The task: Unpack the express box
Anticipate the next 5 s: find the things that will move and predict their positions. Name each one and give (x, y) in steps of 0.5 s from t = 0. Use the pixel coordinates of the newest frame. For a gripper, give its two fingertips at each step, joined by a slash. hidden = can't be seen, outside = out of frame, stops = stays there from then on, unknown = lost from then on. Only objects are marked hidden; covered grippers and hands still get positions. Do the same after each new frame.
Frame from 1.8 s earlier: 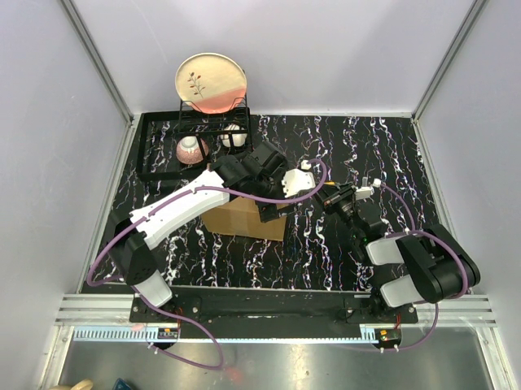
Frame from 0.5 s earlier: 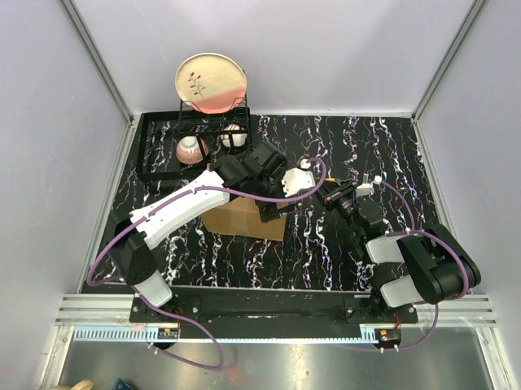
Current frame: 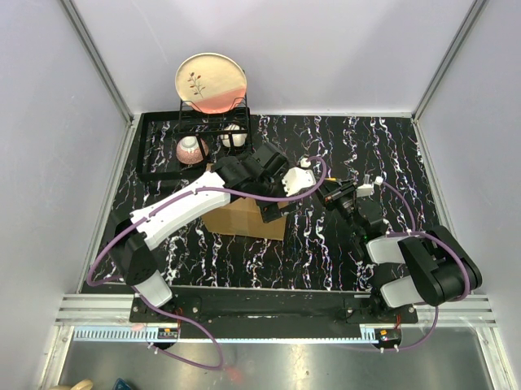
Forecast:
yellow utility knife: (322, 180) (322, 176) (320, 176) (315, 179) (308, 183) (305, 186) (303, 189) (300, 193) (298, 199) (309, 203) (312, 181)
robot's left gripper: (271, 188)/(279, 216) (271, 188)/(280, 216) (270, 187)/(280, 215) (270, 187)/(281, 214) (269, 186)/(280, 212) (268, 185)/(280, 212) (268, 186)/(280, 212) (268, 186)/(280, 212) (270, 181)/(283, 206) (269, 184)/(280, 210) (230, 156)/(246, 181)
robot's right gripper: (313, 177)/(313, 178) (311, 175)/(311, 176) (308, 175)/(308, 176) (306, 180)/(307, 181) (305, 183)/(305, 185) (303, 188)/(303, 189) (302, 192)/(302, 193) (302, 197)/(302, 198) (296, 205)/(297, 206) (303, 211)/(304, 212) (306, 190)/(307, 190)

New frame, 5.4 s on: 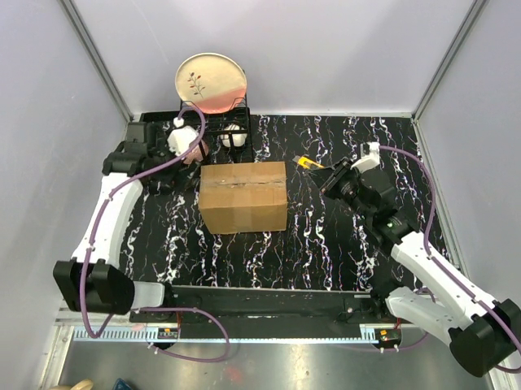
brown cardboard box: (243, 197) (251, 200) (267, 205) (270, 208) stops
yellow utility knife: (312, 165) (311, 170) (310, 164) (313, 157) (325, 177) (301, 169) (311, 174) (339, 190) (334, 215) stops
robot's left gripper: (170, 166)/(192, 184) (182, 185)/(201, 204) (232, 224)/(238, 249) (228, 217)/(230, 246) (220, 202)/(230, 227) (254, 231)/(256, 257) (256, 216)/(253, 246) (247, 159)/(253, 183) (267, 166)/(269, 193) (283, 187)/(272, 217) (291, 183)/(277, 211)
robot's right gripper: (309, 171)/(311, 172) (305, 180)/(307, 181) (302, 167)/(304, 168) (316, 153)/(318, 154) (322, 191)/(324, 192) (298, 173)/(299, 174) (314, 165)/(316, 166) (336, 200)/(338, 201) (333, 221)/(334, 222) stops

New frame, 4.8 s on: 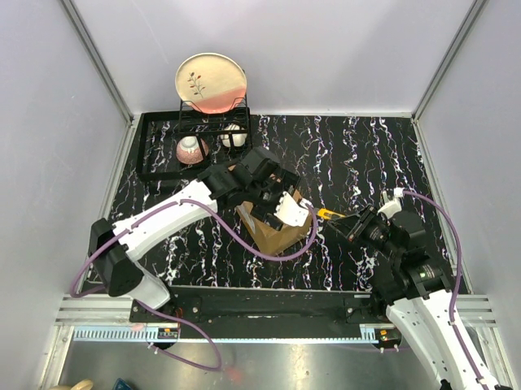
yellow utility knife: (331, 215) (331, 215) (331, 212) (331, 209) (331, 206) (331, 177) (312, 159) (304, 157) (300, 163) (295, 165) (295, 169)
robot's left gripper: (290, 182)/(277, 211) (292, 185)/(278, 213) (294, 185)/(281, 213) (289, 182)/(280, 211) (290, 181)/(281, 210) (289, 179)/(278, 207) (275, 176)/(267, 206) (257, 163)/(252, 194) (271, 164)/(262, 193) (278, 168)/(266, 194) (281, 171)/(268, 196)
robot's right gripper: (330, 222)/(331, 223) (330, 221)/(331, 222) (329, 220)/(331, 221) (329, 209)/(330, 208) (329, 214)/(331, 213) (330, 186)/(332, 186) (309, 161)/(311, 161) (300, 162)/(302, 163) (298, 169)/(300, 169) (294, 172)/(296, 172) (288, 172)/(290, 172)

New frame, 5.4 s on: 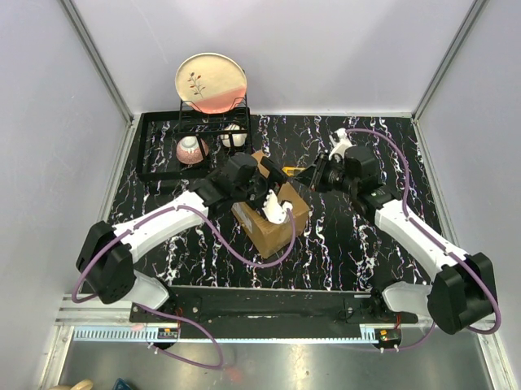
brown cardboard box: (267, 204) (268, 203) (268, 203) (268, 204) (266, 208) (260, 216) (247, 220) (238, 220) (237, 224) (237, 228) (237, 229)
yellow utility knife: (297, 172) (311, 174) (300, 176) (296, 173) (298, 177) (311, 183) (311, 208) (302, 231) (297, 232) (293, 232) (291, 233)
robot's left gripper: (282, 168)/(271, 194) (279, 165)/(273, 189) (279, 166)/(274, 190) (280, 164)/(274, 189) (275, 186)/(275, 186) (264, 190)/(264, 190) (244, 197)/(244, 197) (243, 199)/(243, 199) (244, 203)/(244, 203) stops
robot's right gripper: (294, 178)/(296, 178) (311, 182)/(313, 183) (294, 185)/(296, 185) (290, 180)/(292, 180) (294, 180)/(296, 181) (306, 189)/(308, 188) (319, 206)/(321, 205) (304, 239)/(305, 237) (295, 240)/(296, 237) (291, 237)/(293, 234) (287, 237)/(289, 234)

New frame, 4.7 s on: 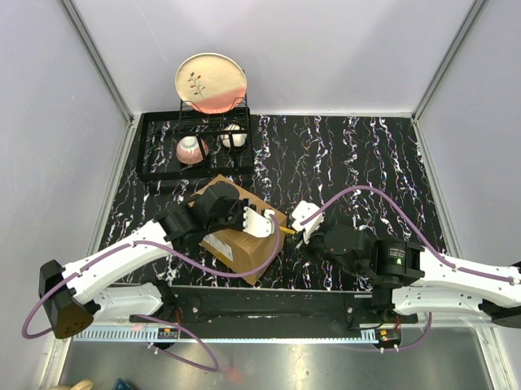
brown cardboard box: (237, 229) (237, 230) (238, 230) (237, 231) (237, 232) (236, 234) (235, 233) (234, 231) (233, 227) (233, 222) (236, 219)
yellow utility knife: (291, 232) (291, 234) (292, 236) (292, 238) (292, 240) (292, 242) (294, 244) (298, 247) (303, 237) (307, 228) (296, 222)
robot's left gripper: (242, 205)/(242, 205) (242, 206)/(242, 206) (242, 206)/(242, 206) (243, 206)/(243, 206) (242, 209)/(242, 209) (241, 211)/(241, 211) (240, 209)/(240, 209) (237, 206)/(237, 206) (238, 205)/(238, 205) (236, 197)/(236, 197) (233, 192)/(233, 192)
robot's right gripper: (289, 237)/(291, 234) (286, 238)/(288, 235) (287, 241)/(289, 238) (288, 243)/(290, 240) (285, 245)/(286, 242) (286, 245)/(287, 243) (292, 254)/(294, 252) (300, 258)/(302, 256) (314, 246)/(316, 245) (304, 242)/(306, 242) (291, 232)/(293, 232)

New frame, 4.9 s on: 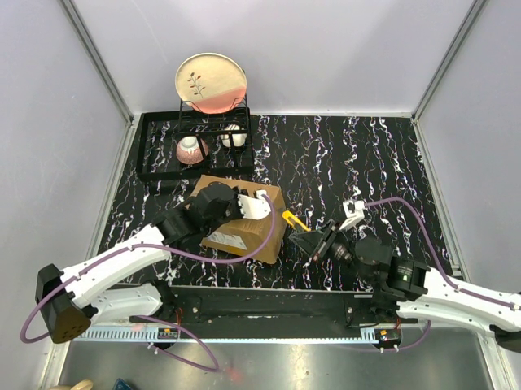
brown cardboard box: (236, 219) (236, 219) (235, 219) (235, 218) (235, 220) (234, 226) (233, 230) stops
yellow utility knife: (297, 223) (290, 213) (288, 213) (286, 210) (284, 212) (289, 228) (294, 239) (298, 238) (279, 241) (280, 238) (282, 237)
robot's left gripper: (233, 192)/(233, 193) (231, 192)/(231, 193) (231, 192)/(231, 193) (230, 193)/(230, 193) (231, 196)/(231, 197) (233, 202)/(233, 202) (238, 203)/(238, 203) (238, 171)/(244, 205) (269, 191)/(264, 231) (276, 224)/(262, 254) (280, 211)/(272, 240)
robot's right gripper: (291, 235)/(293, 235) (286, 226)/(287, 226) (288, 226)/(289, 226) (285, 225)/(286, 226) (277, 222)/(278, 223) (279, 238)/(280, 239) (294, 265)/(294, 265) (296, 260)/(297, 260) (286, 261)/(287, 259) (290, 251)/(291, 249) (289, 256)/(290, 254)

